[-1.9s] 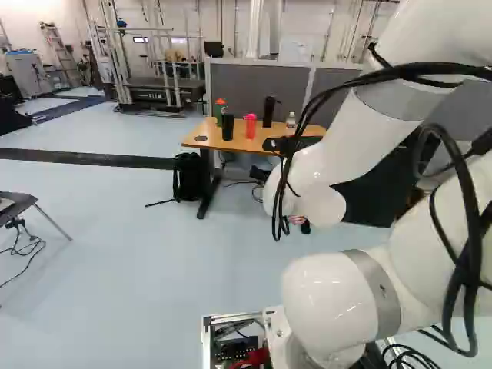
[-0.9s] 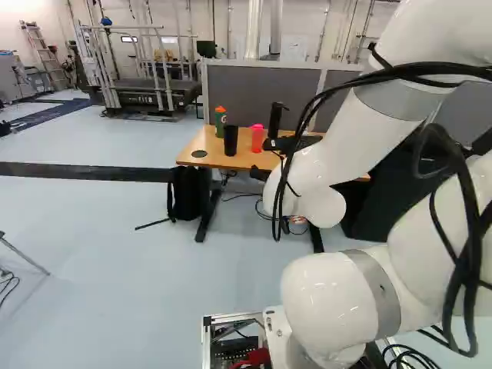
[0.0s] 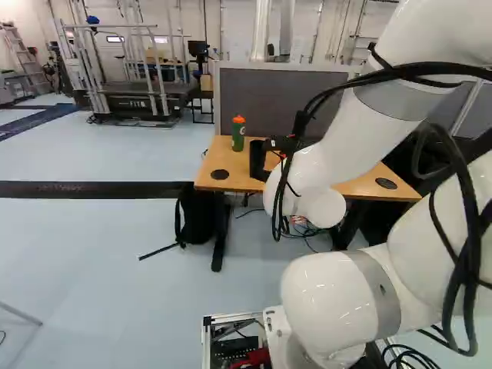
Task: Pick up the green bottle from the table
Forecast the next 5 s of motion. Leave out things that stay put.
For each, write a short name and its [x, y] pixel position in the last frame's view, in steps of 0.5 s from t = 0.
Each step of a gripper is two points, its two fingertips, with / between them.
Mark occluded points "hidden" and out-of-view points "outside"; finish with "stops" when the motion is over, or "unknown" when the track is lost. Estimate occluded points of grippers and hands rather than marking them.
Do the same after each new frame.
robot's right gripper: [253, 165]/[286, 164] [253, 165]/[286, 164] [251, 166]/[285, 164] [252, 159]/[285, 158] [251, 146]/[284, 145] [249, 133]/[282, 133] [248, 126]/[279, 126] [246, 122]/[275, 122] [240, 126]/[268, 125] [234, 131]/[261, 129] [229, 135]/[254, 132]

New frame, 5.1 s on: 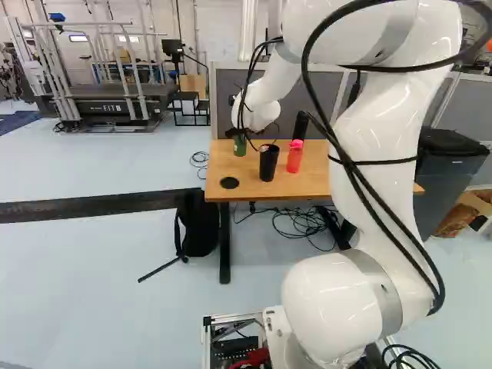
green bottle with orange cap: [241, 138] [241, 138] [241, 138] [239, 138] [239, 138] [239, 133] [238, 128] [237, 123] [236, 121] [236, 123] [237, 127]
robot's right gripper: [228, 136]/[253, 132] [226, 139]/[250, 135] [225, 135]/[248, 131] [228, 134]/[244, 131] [230, 134]/[241, 132] [230, 128]/[241, 126] [229, 123]/[241, 121] [227, 116]/[239, 114] [226, 114]/[239, 112] [225, 117]/[239, 114] [225, 120]/[239, 118]

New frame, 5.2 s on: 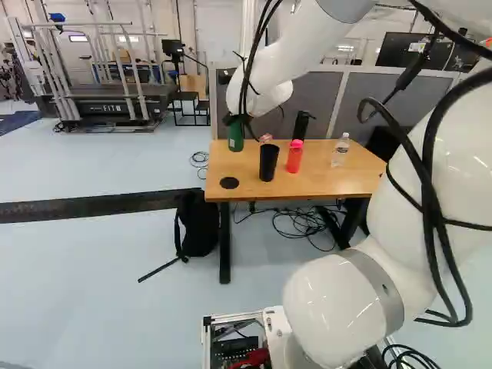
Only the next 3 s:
green bottle with orange cap: [237, 128] [238, 130] [244, 140] [251, 149] [259, 160] [267, 171] [271, 177]
robot's right gripper: [225, 121]/[239, 119] [226, 123]/[241, 121] [231, 129]/[245, 127] [239, 139]/[254, 137] [249, 151]/[264, 150] [256, 159]/[272, 159] [260, 164]/[276, 163]

